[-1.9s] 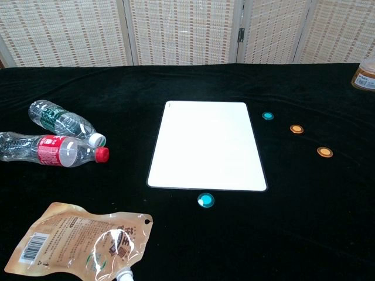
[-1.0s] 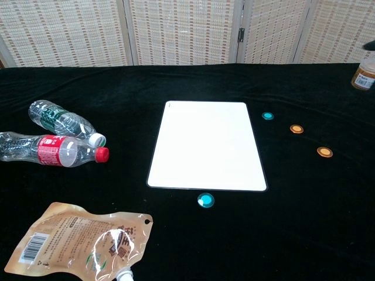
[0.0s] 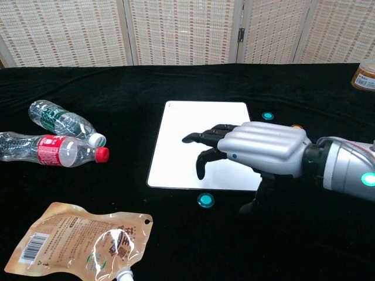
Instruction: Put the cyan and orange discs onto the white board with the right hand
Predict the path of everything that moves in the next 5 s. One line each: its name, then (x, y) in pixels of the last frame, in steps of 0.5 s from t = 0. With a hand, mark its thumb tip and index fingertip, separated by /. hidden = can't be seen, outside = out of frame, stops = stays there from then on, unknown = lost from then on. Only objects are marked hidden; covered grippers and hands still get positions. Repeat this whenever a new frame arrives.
cyan disc: (206, 200) (206, 200) (206, 200) (206, 201) (200, 177) (193, 167) stops
right robot hand: (241, 211)/(200, 178) (222, 211)/(192, 187) (213, 208)/(195, 194) (212, 207)/(198, 196) (205, 184)/(192, 173) (200, 167)/(181, 153) (244, 131)/(225, 108) (279, 112)/(265, 95) (271, 117)/(264, 107) (270, 119)/(264, 112) (270, 119)/(264, 112)

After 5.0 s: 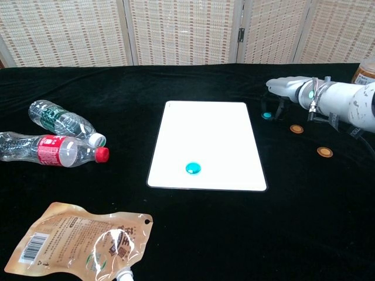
cyan disc: (267, 116) (265, 112) (245, 132) (226, 162) (218, 168) (215, 170) stops
orange disc: (325, 152) (325, 152) (325, 152) hidden hidden (325, 152) (325, 152) (325, 152) (325, 153) (323, 149) (281, 133)
right robot hand: (270, 119)/(264, 112) (268, 115)/(261, 109) (251, 138)/(237, 128) (233, 167)/(218, 158) (225, 170)/(207, 158) (243, 145)/(219, 126) (321, 143)/(303, 124) (336, 160)/(321, 145) (332, 159)/(320, 147) (329, 155)/(318, 143) (287, 140)/(275, 129)

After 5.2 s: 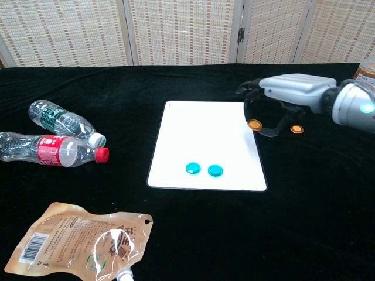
orange disc: (254, 125) (206, 129) (198, 134) (196, 139) stops
orange disc: (296, 129) (296, 129) hidden hidden (296, 129) (296, 129) (296, 129) (297, 128) (280, 122) (243, 123) (220, 131)
right robot hand: (260, 131)/(248, 121) (212, 135)/(201, 125) (203, 140)/(193, 131) (205, 132)/(188, 113) (250, 122)/(238, 107) (291, 131)/(281, 119) (298, 134)/(291, 124) (299, 133)/(292, 124) (281, 128)/(273, 119) (246, 130)/(236, 121) (223, 138)/(214, 129)

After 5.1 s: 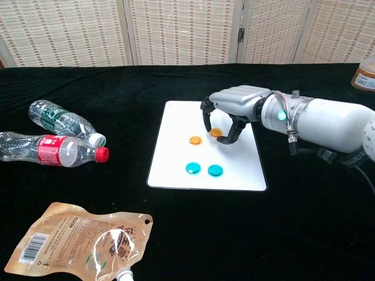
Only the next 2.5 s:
orange disc: (216, 132) (212, 135) (212, 140) stops
right robot hand: (218, 139)/(209, 131) (214, 141)/(204, 133) (216, 139)/(202, 129) (271, 90)/(261, 72) (360, 40)/(360, 0) outside

